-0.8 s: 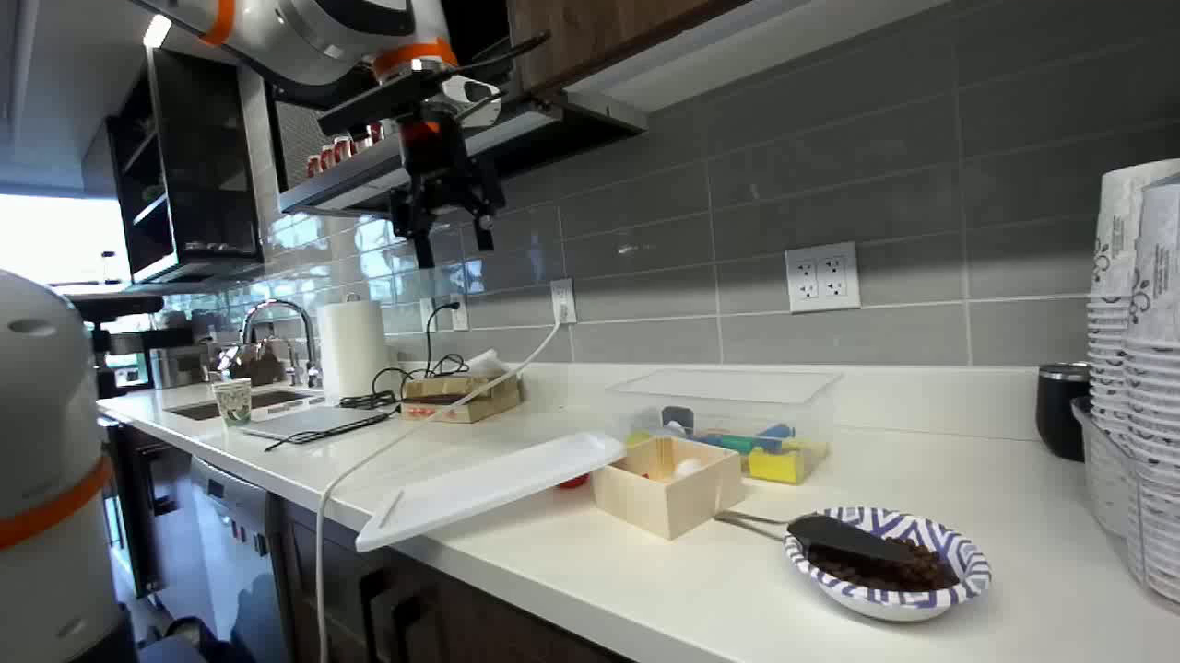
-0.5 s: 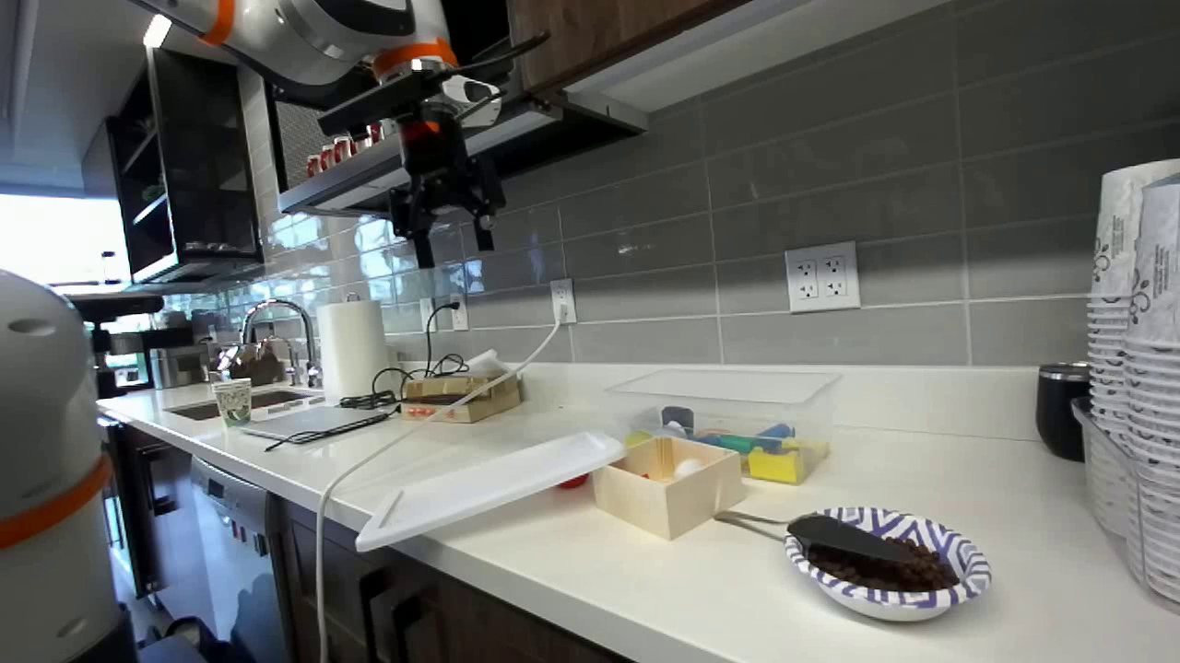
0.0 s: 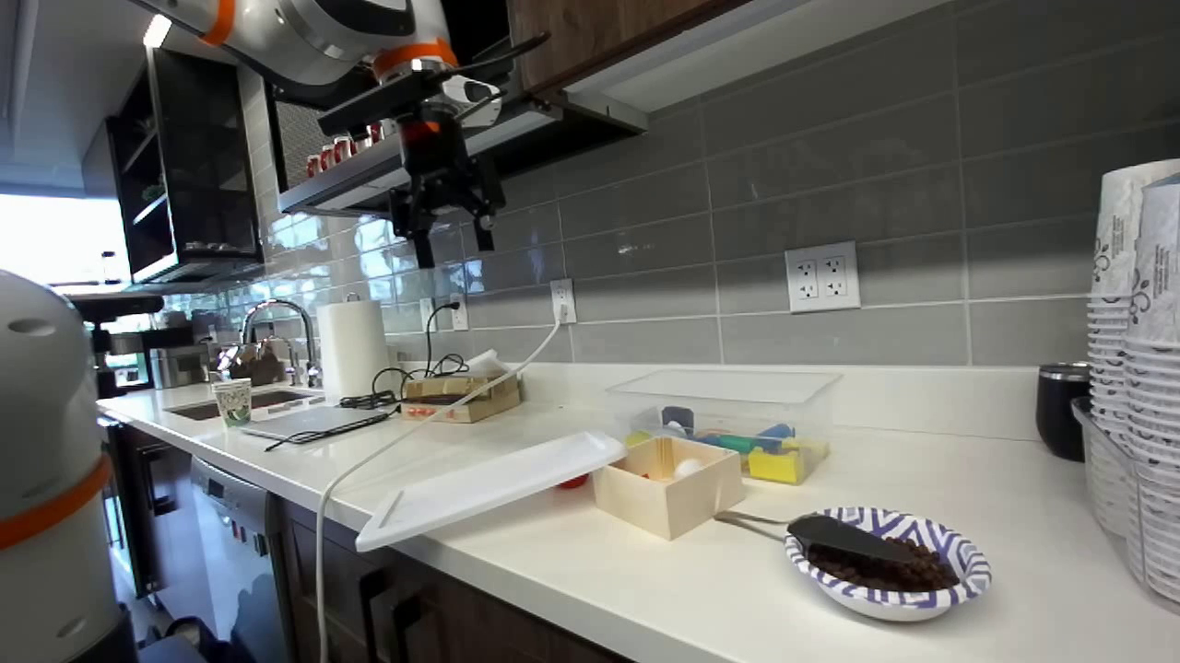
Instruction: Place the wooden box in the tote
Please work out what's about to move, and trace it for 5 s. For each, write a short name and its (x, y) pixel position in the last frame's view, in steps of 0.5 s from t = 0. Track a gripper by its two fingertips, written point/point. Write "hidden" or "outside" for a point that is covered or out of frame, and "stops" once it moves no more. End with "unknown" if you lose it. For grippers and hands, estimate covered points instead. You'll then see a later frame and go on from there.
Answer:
wooden box: (667, 484) (667, 484) (667, 484) (667, 484) (667, 484) (667, 484) (669, 484) (674, 479) (669, 455) (657, 389) (675, 351)
white plastic lid: (490, 484) (490, 484) (490, 484) (490, 484) (490, 484) (490, 484) (490, 484) (490, 479) (489, 464) (470, 436) (473, 464)
gripper: (487, 251)/(431, 267) (529, 270)/(474, 278) (615, 310)/(563, 302) (673, 373)/(623, 354) (710, 443)/(659, 418) (727, 490)/(676, 462) (726, 501)/(698, 484) (713, 503)/(709, 501) (704, 476)/(700, 474) (689, 409)/(686, 407) (686, 361)/(684, 360)

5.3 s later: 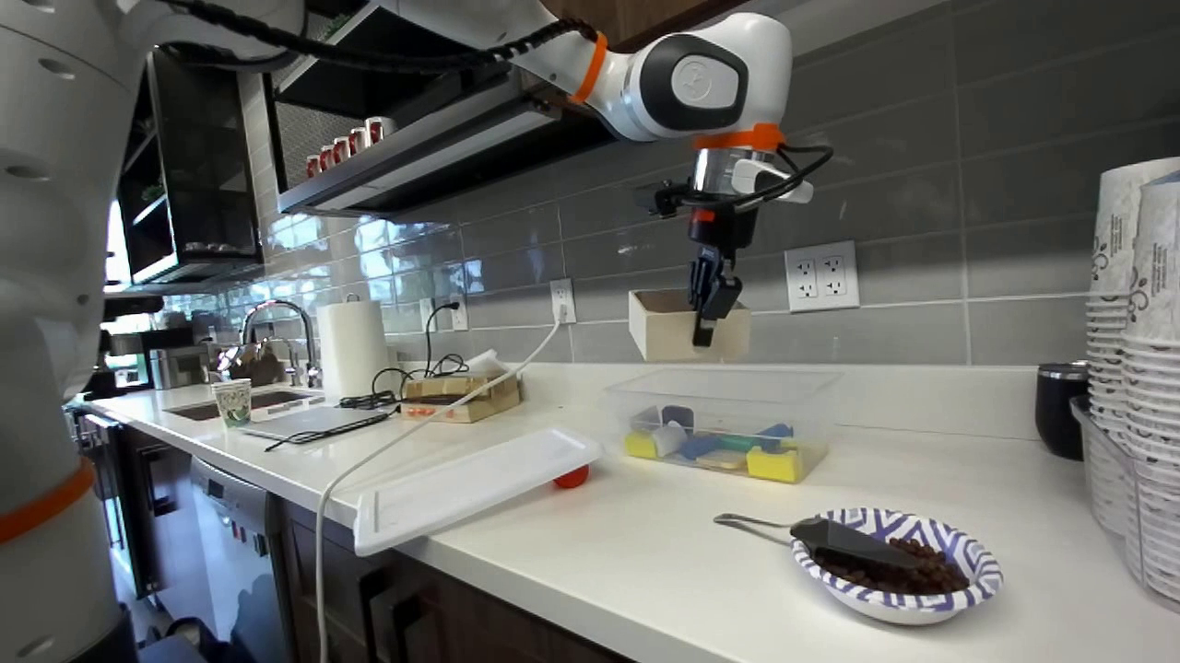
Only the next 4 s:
wooden box: (688, 326) (713, 348) (722, 363) (728, 376) (727, 401) (721, 418) stops
gripper: (701, 346)/(700, 344) (721, 370)/(720, 368) (729, 381)/(728, 380) (730, 398)/(729, 396) (729, 420)/(729, 417) (736, 417)/(734, 400) (732, 403)/(730, 377) (695, 386)/(696, 358) (640, 370)/(645, 343)

